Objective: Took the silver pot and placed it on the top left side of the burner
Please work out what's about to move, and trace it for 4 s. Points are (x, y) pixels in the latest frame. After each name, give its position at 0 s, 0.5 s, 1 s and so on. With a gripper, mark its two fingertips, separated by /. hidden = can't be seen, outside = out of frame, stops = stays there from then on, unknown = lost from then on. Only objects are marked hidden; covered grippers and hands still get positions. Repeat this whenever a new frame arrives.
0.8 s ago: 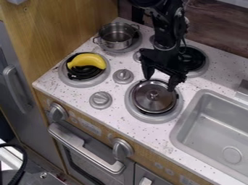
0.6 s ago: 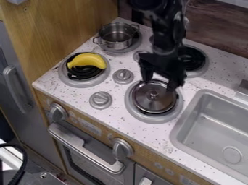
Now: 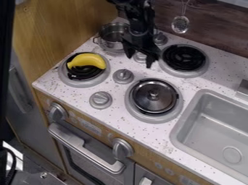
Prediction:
silver pot: (116, 36) (116, 36) (116, 37) (116, 40) (134, 46) (172, 52) (184, 53) (184, 57) (183, 59)
black robot gripper: (129, 58)/(148, 68) (122, 49)/(140, 58) (117, 46)/(136, 58) (121, 52)/(131, 59) (143, 54)/(149, 59) (183, 64)/(188, 67) (194, 64)/(210, 72) (179, 64)/(196, 75) (170, 64)/(188, 78)

